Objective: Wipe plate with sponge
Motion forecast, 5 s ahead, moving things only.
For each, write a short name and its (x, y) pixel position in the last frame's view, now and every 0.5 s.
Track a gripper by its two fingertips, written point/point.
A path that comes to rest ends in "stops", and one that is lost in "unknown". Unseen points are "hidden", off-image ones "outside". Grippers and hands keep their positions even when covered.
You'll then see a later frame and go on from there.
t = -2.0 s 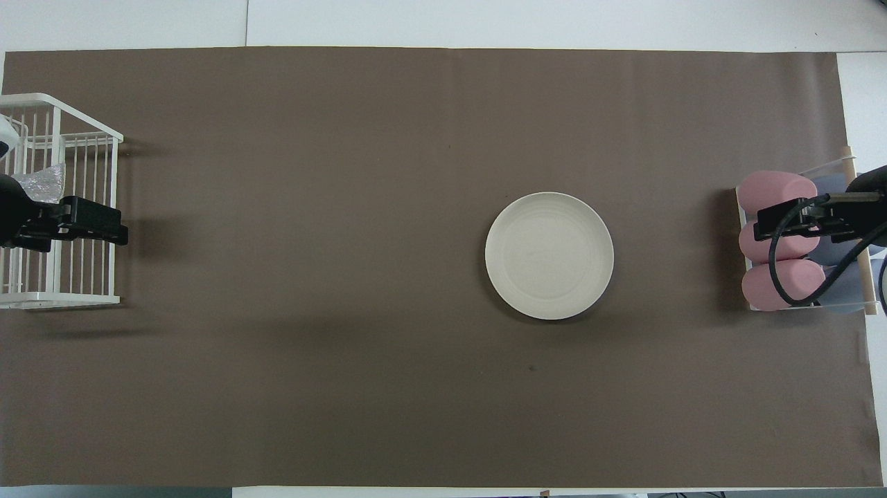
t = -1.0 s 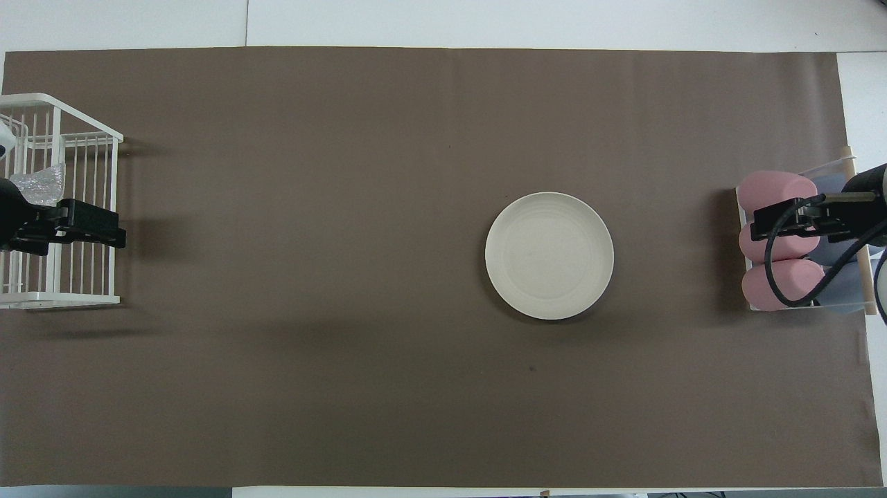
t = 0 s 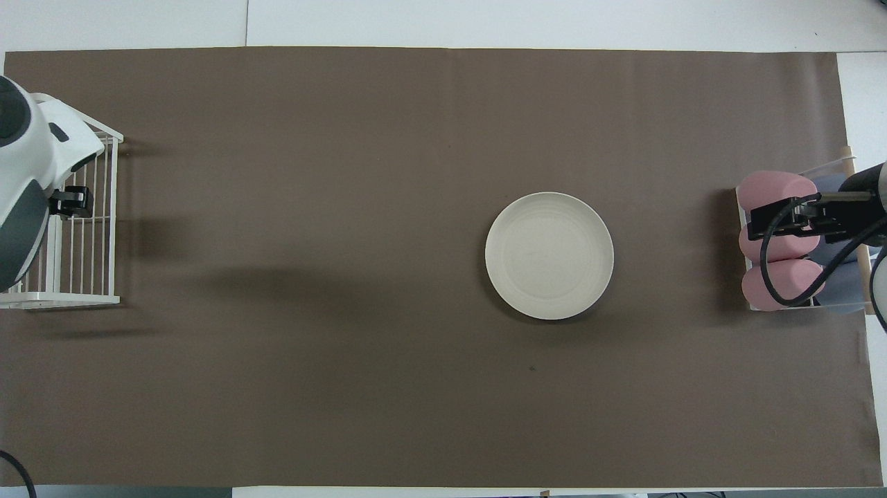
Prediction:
silver mesh sponge: hidden hidden hidden hidden hidden (82, 245) (153, 264) (257, 292) (337, 317) (357, 321) (349, 322)
robot's left gripper: (56, 212)/outside (63, 185)/outside (71, 185)/outside (44, 181)/(21, 176) (20, 171)/(16, 170) (64, 199)/(61, 200) (136, 228)/(134, 230) (255, 260)/(255, 262) (318, 287)/(318, 288) (338, 294)/(338, 295) (336, 294)/(336, 295)
robot's right gripper: (826, 232)/(753, 230) (822, 239)/(749, 224) (742, 275)/(679, 230) (650, 321)/(615, 252) (614, 332)/(586, 261) (521, 359)/(510, 285) (458, 367)/(452, 295) (421, 363)/(420, 291) (371, 377)/(368, 306) (360, 368)/(356, 298) (369, 371)/(359, 303)

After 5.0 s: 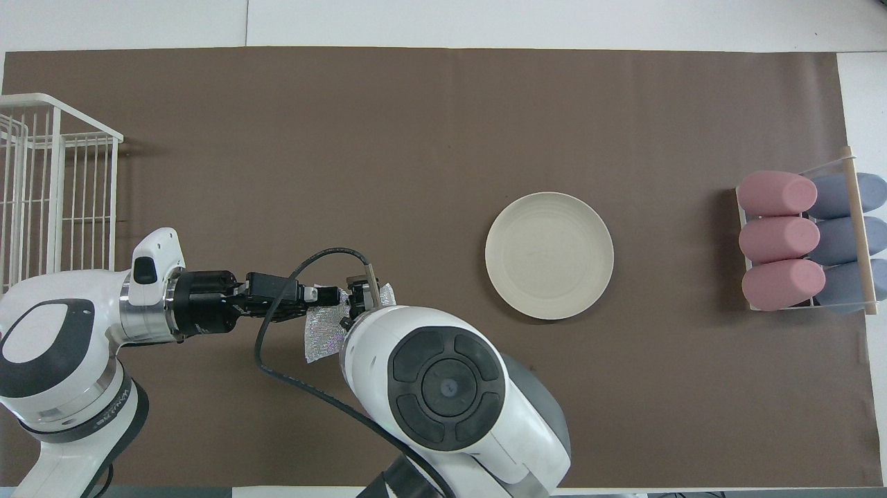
silver mesh sponge: (349, 322) (340, 324) (337, 327) (344, 331) (396, 333) (486, 300) (525, 286) (550, 276) (551, 272) (534, 268) (557, 242)
robot's left gripper: (336, 294)/(336, 295) (333, 293)/(333, 294) (334, 297)/(335, 298) (329, 293)/(332, 301) (314, 288)/(324, 307) (310, 285)/(320, 305) (306, 280)/(304, 296) (276, 271)/(250, 286) (253, 274)/(217, 287) stops
robot's right gripper: (369, 371)/(359, 303) (366, 358)/(359, 309) (361, 331)/(360, 325) (362, 338)/(362, 333) (436, 311)/(433, 307) (532, 263)/(529, 260) (547, 273)/(545, 270) (553, 268)/(551, 265) (579, 258)/(577, 255) (534, 263)/(532, 260) (575, 234)/(573, 231)

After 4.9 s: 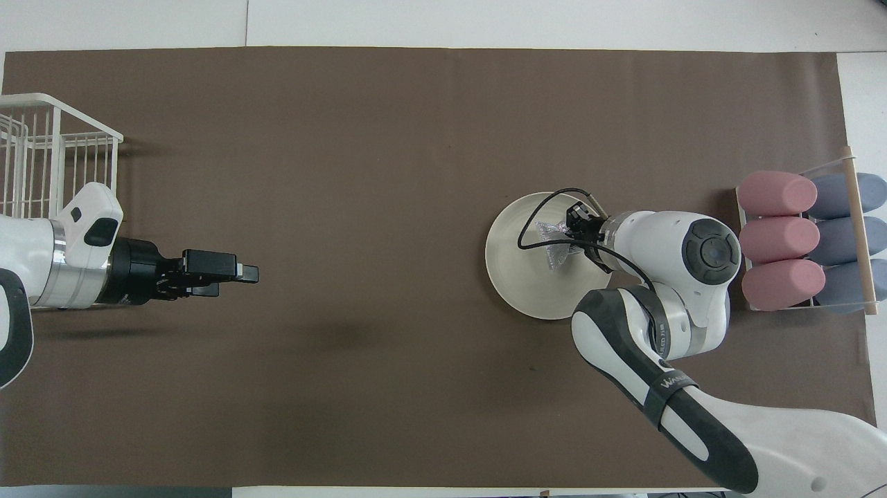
silver mesh sponge: (559, 242) (544, 243) (506, 259) (521, 258) (518, 293) (495, 306) (477, 316) (475, 317) (475, 318) (479, 319) (461, 311)
robot's left gripper: (253, 273)/(217, 287) (253, 271)/(216, 286) (253, 268)/(217, 284) (257, 266)/(221, 283) (297, 235)/(284, 264) (385, 265)/(371, 283) (456, 301)/(430, 311) (465, 309)/(444, 316) (460, 313)/(459, 313) (460, 313)/(459, 314) (442, 307)/(441, 307)
robot's right gripper: (571, 235)/(569, 232) (553, 240)/(552, 237) (519, 250)/(518, 247) (537, 253)/(535, 248) (538, 292)/(536, 287) (518, 306)/(517, 301) (502, 317)/(501, 312) (502, 317)/(500, 312) (502, 317)/(500, 312) (519, 341)/(503, 307) (686, 312)/(628, 265)

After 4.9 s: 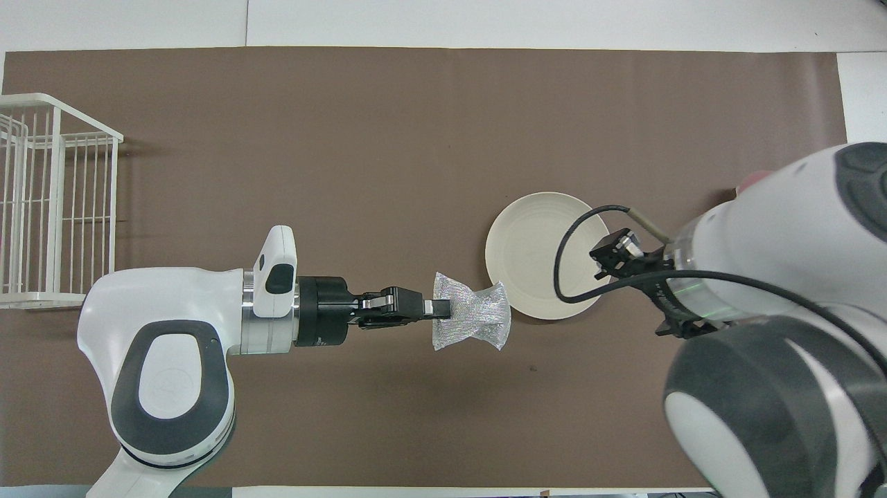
silver mesh sponge: (471, 313) (396, 300) (337, 295) (251, 291) hidden hidden (14, 208) hidden hidden hidden hidden
robot's left gripper: (447, 307)/(446, 307) (381, 294)/(380, 294) (325, 284)/(323, 284) (247, 274)/(244, 274) (151, 261)/(149, 260) (82, 234)/(80, 234) (41, 186)/(38, 186) (44, 185)/(42, 184) (51, 187)/(49, 186) (70, 187)/(36, 181) (91, 188)/(24, 175)
robot's right gripper: (661, 323)/(606, 273) (762, 284)/(694, 256) (771, 270)/(700, 266) (788, 264)/(718, 267) (785, 246)/(717, 252) (792, 249)/(726, 256) (820, 234)/(752, 241) (836, 225)/(765, 230) (848, 232)/(776, 231) (859, 229)/(787, 227) (862, 226)/(789, 225)

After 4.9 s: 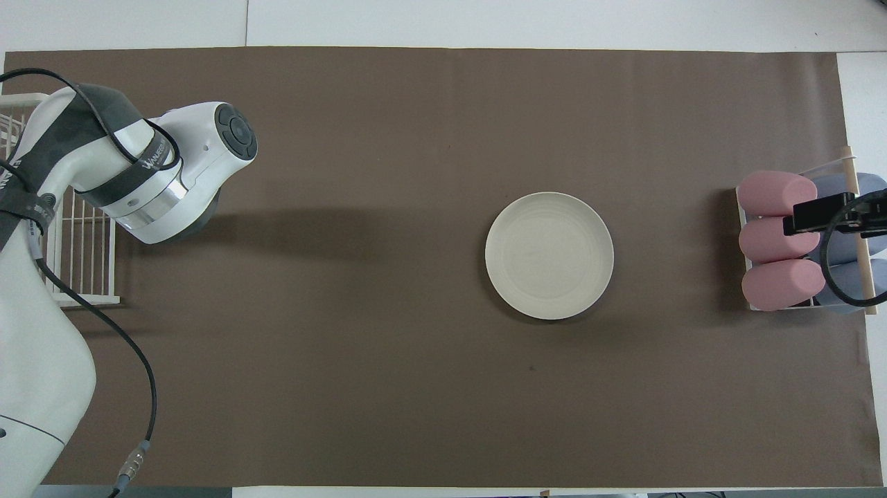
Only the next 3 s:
robot's left gripper: (91, 188)/(24, 175) (97, 190)/(24, 179) (83, 192)/outside (98, 235)/(20, 252) (109, 240)/(36, 256) (98, 232)/(20, 240) (97, 233)/(21, 241)

